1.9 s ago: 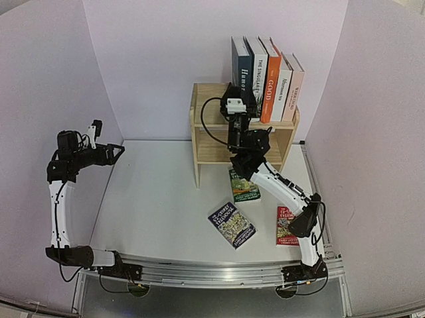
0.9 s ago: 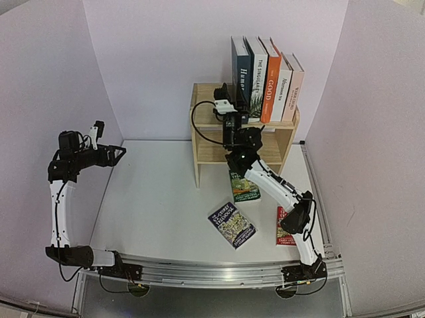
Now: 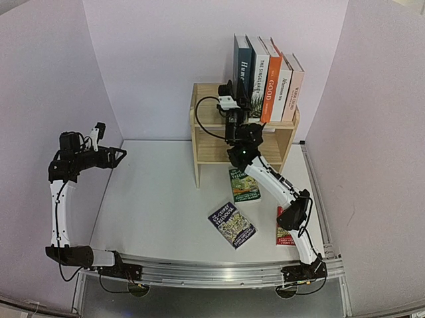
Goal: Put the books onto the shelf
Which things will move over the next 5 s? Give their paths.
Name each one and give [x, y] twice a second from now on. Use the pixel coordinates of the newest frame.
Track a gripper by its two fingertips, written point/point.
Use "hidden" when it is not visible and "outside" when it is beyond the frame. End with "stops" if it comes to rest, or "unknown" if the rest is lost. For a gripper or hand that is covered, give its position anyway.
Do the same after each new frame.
purple Treehouse book: [232, 225] [232, 225] [232, 225] [232, 225] [232, 225] [232, 225] [232, 225] [232, 225] [232, 225] [220, 233] [209, 233]
left gripper: [127, 152]/[127, 154] [127, 154]/[127, 156] [127, 154]/[127, 156] [128, 155]/[128, 157] [130, 158]/[129, 160] [132, 162]/[131, 164] [139, 173]/[138, 175] [149, 188]/[149, 190] [152, 192]/[152, 194] [160, 203]/[159, 205] [174, 214]/[173, 215]
right gripper: [237, 78]/[242, 79] [234, 84]/[238, 85] [233, 89]/[241, 90] [230, 95]/[240, 95] [223, 106]/[231, 104] [216, 118]/[221, 114] [211, 156]/[212, 153] [231, 210]/[229, 205] [233, 220]/[232, 217] [223, 225]/[222, 222] [214, 224]/[213, 221]

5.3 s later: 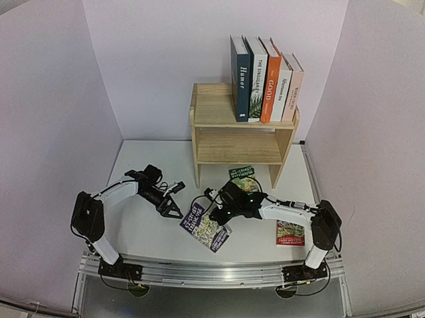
purple Treehouse book: [206, 228] [201, 221] [201, 214] [194, 198] [191, 189] [207, 179] [230, 166] [235, 159] [239, 152] stops
left gripper: [183, 216]/[182, 218] [187, 213]/[185, 217] [191, 208]/[189, 211] [183, 192]/[181, 196] [180, 185]/[179, 188] [175, 181]/[174, 184] [168, 175]/[167, 177] stops
right gripper: [211, 219]/[209, 217] [207, 213]/[205, 211] [208, 205]/[206, 202] [197, 203]/[195, 197] [185, 199]/[183, 192] [199, 185]/[198, 179] [223, 170]/[222, 165] [228, 160]/[227, 155] [233, 151]/[233, 145] [233, 155]/[233, 148] [232, 161]/[233, 155]

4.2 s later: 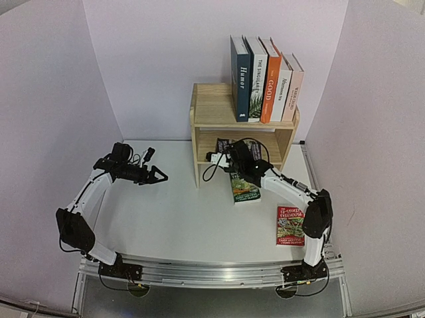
green Treehouse book: [244, 184] [244, 184] [244, 184] [244, 184] [244, 184] [244, 184] [244, 184] [244, 184] [239, 190] [220, 210] [200, 230]
left gripper: [168, 178]/[167, 180] [168, 178]/[167, 180] [168, 179]/[167, 181] [168, 179]/[167, 181] [168, 179]/[167, 181] [168, 180]/[167, 182] [168, 180]/[167, 182] [168, 181]/[167, 183] [170, 186]/[169, 188] [176, 202]/[174, 204] [182, 218]/[179, 220]
right gripper: [233, 152]/[233, 143] [233, 157]/[233, 150] [232, 163]/[234, 158] [233, 165]/[235, 161] [235, 163]/[237, 160] [231, 167]/[230, 164] [245, 196]/[244, 190] [252, 201]/[251, 196] [248, 198]/[247, 194] [232, 213]/[230, 210] [215, 229]/[213, 226]

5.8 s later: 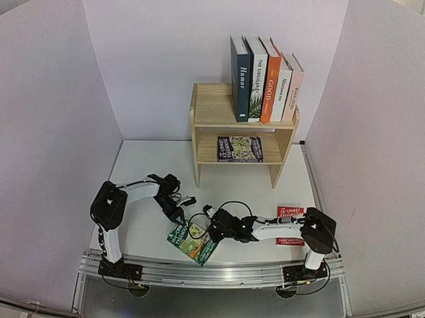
green Treehouse book: [194, 242] [196, 236] [198, 229] [200, 223] [217, 192] [236, 159] [241, 145] stops
left gripper: [186, 224]/[184, 226] [185, 218]/[180, 220] [185, 212]/[175, 214] [184, 206]/[171, 208] [172, 197]/[159, 194] [159, 187]/[146, 179] [153, 184]/[139, 176] [150, 183]/[135, 179] stops
right gripper: [208, 233]/[206, 230] [205, 232]/[204, 227] [202, 230]/[201, 225] [199, 229]/[199, 223] [218, 197]/[217, 191] [237, 163]/[237, 157] [243, 150]/[242, 144] [242, 147]/[241, 141] [241, 148]/[240, 140] [240, 150]/[239, 140] [239, 152]/[239, 140]

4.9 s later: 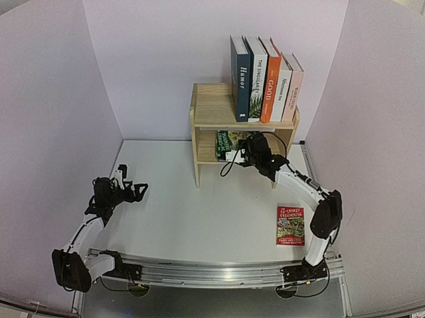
red Treehouse book: [290, 226] [290, 226] [290, 226] [290, 226] [290, 226] [290, 226] [290, 226] [285, 223] [274, 218] [264, 213] [231, 218]
left gripper: [148, 185]/[133, 182] [148, 187]/[134, 183] [149, 188]/[134, 184] [149, 189]/[134, 184] [149, 189]/[134, 184] [150, 189]/[134, 185] [150, 190]/[135, 186] [150, 191]/[136, 186] [150, 192]/[136, 186] [151, 192]/[136, 186] [161, 200]/[152, 190]
right gripper: [239, 152]/[238, 140] [241, 158]/[241, 140] [243, 163]/[243, 140] [243, 164]/[243, 140] [242, 164]/[242, 139] [247, 171]/[246, 149] [259, 185]/[256, 169] [268, 197]/[265, 185] [275, 205]/[273, 198] [280, 213]/[280, 210] [237, 210]/[235, 207]

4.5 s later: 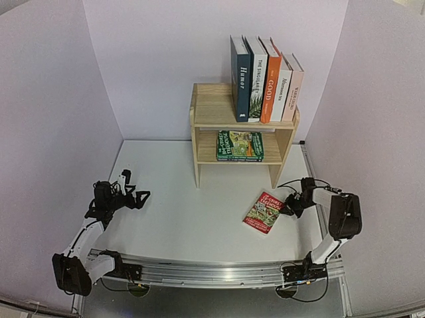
red Treehouse book: [264, 213] [231, 218] [206, 221] [204, 219] [201, 212] [194, 195] [190, 176] [190, 174] [192, 187] [218, 160] [237, 145]
left gripper: [151, 192]/[136, 186] [161, 200]/[152, 190] [172, 206]/[167, 195] [182, 208]/[179, 201] [188, 205]/[186, 204] [181, 191]/[180, 194] [175, 174]/[173, 177] [172, 171]/[171, 174] [164, 168]/[164, 171] [161, 176]/[161, 178] [160, 177]/[160, 179]
right gripper: [280, 213]/[280, 210] [237, 210]/[235, 207] [204, 207]/[201, 204] [201, 205]/[199, 202] [199, 202]/[197, 199] [199, 198]/[197, 194] [192, 197]/[189, 189] [188, 187]/[187, 179] [196, 192]/[196, 186] [221, 164]/[222, 158] [233, 151]/[233, 144]

